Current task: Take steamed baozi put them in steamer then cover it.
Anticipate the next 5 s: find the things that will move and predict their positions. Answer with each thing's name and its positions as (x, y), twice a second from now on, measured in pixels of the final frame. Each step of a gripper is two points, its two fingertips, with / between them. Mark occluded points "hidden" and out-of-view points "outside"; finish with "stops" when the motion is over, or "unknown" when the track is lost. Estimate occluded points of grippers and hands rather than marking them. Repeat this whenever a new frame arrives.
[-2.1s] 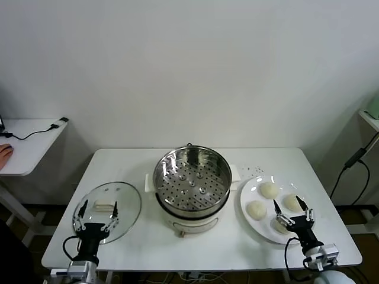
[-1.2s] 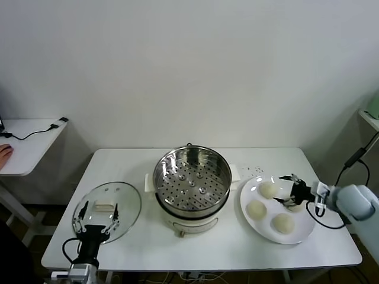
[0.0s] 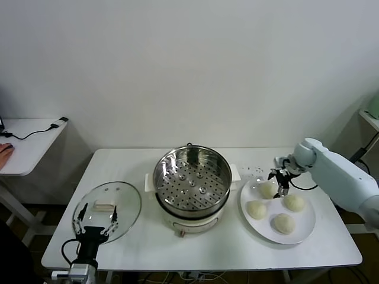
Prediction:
white baozi: (269, 190) (268, 190) (249, 172) (231, 154) (212, 137) (195, 155) (194, 166) stops
robot's left gripper: (88, 203)/(116, 206) (88, 204)/(116, 206) (88, 204)/(115, 207) (90, 206)/(117, 209) (93, 207)/(120, 210) (92, 209)/(119, 212) (91, 210)/(118, 213) (90, 211)/(118, 213) (89, 209)/(117, 212) (89, 211)/(117, 214) (87, 212)/(115, 215)
robot's right gripper: (269, 181)/(273, 199) (268, 184)/(272, 199) (264, 169)/(271, 183) (237, 133)/(251, 144) (196, 140)/(213, 144) (185, 159)/(202, 160) (184, 168)/(204, 169) (189, 156)/(211, 158) (219, 138)/(235, 154) (251, 170)/(258, 191) (257, 195)/(263, 215)

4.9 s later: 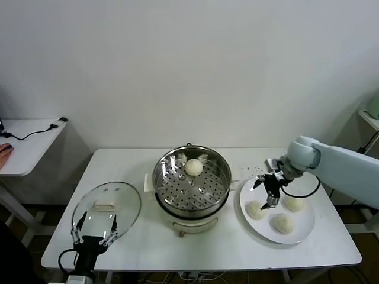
white baozi: (256, 209) (256, 209) (258, 205) (257, 189) (241, 153) (203, 151) (178, 174) (173, 184) stops
robot's right gripper: (257, 193)/(263, 214) (256, 200)/(261, 219) (256, 203)/(259, 218) (260, 176)/(263, 191) (234, 139)/(237, 156) (191, 149)/(194, 165) (175, 173)/(179, 189) (174, 173)/(178, 194) (211, 155)/(217, 177) (259, 182)/(266, 205) (283, 206)/(290, 228)

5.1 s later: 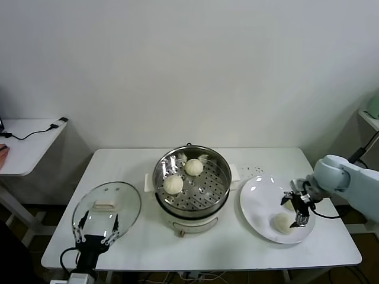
white baozi: (284, 223) (284, 222) (284, 220) (269, 180) (230, 148) (204, 180) (196, 196) stops
robot's right gripper: (283, 207)/(290, 229) (281, 213)/(288, 233) (280, 210)/(287, 226) (261, 160)/(275, 174) (215, 149)/(233, 156) (190, 186)/(210, 186) (187, 200)/(208, 199) (188, 187)/(212, 188) (218, 149)/(236, 165) (271, 166)/(279, 186) (293, 186)/(299, 206)

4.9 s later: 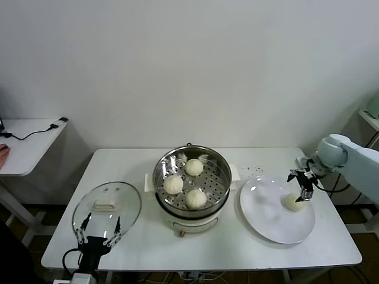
white baozi: (294, 202) (294, 202) (292, 199) (282, 183) (248, 150) (215, 154) (209, 173) (212, 179) stops
robot's left gripper: (92, 213)/(119, 217) (91, 214)/(118, 218) (91, 214)/(118, 217) (94, 215)/(121, 219) (101, 212)/(127, 217) (101, 212)/(128, 217) (100, 211)/(126, 216) (101, 209)/(127, 214) (101, 209)/(128, 214) (97, 205)/(123, 210) (91, 199)/(118, 206)
robot's right gripper: (291, 184)/(297, 204) (292, 192)/(298, 211) (293, 194)/(297, 210) (283, 175)/(286, 190) (244, 140)/(246, 156) (215, 149)/(218, 166) (211, 167)/(216, 183) (212, 170)/(217, 188) (211, 160)/(216, 179) (204, 137)/(204, 159) (218, 117)/(205, 135)

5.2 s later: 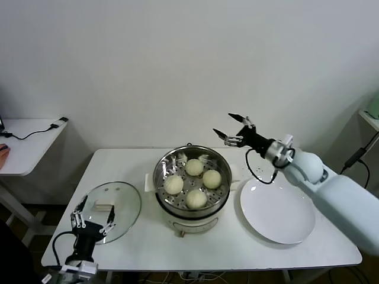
glass lid with white handle: (107, 212) (107, 212) (107, 212) (107, 212) (106, 211) (104, 208) (100, 196) (95, 184) (118, 174) (162, 172) (189, 173)
robot's left gripper: (88, 196)/(114, 205) (96, 195)/(106, 211) (101, 194)/(105, 209) (103, 189)/(106, 202) (103, 185)/(106, 195) (104, 189)/(105, 191) (96, 181)/(97, 182) (82, 161)/(82, 163) (112, 150)/(113, 151) (156, 146)/(156, 148) (186, 150)/(186, 152)
robot's right gripper: (231, 118)/(215, 133) (271, 142)/(252, 149) (291, 163)/(271, 168) (298, 171)/(278, 175) (298, 178)/(278, 183) (300, 182)/(280, 187) (303, 182)/(283, 187) (301, 182)/(281, 187) (298, 180)/(279, 185) (303, 182)/(283, 187) (306, 183)/(286, 188)

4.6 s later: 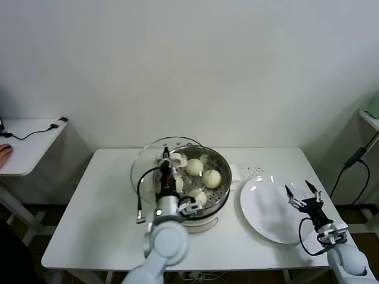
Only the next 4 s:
glass lid with white handle: (171, 172) (193, 174) (192, 177) stops
robot's left gripper: (164, 147)/(165, 149) (188, 150)/(188, 152) (191, 153)/(191, 155) (190, 154)/(190, 156) (188, 155)/(189, 157) (189, 152)/(190, 163) (177, 153)/(183, 171) (146, 155)/(164, 170) (101, 169)/(128, 174)
robot's right gripper: (304, 183)/(284, 187) (306, 183)/(286, 187) (308, 183)/(287, 188) (308, 183)/(288, 188) (308, 183)/(288, 188) (308, 183)/(288, 188) (307, 184)/(287, 189) (302, 182)/(282, 187) (294, 181)/(274, 186)

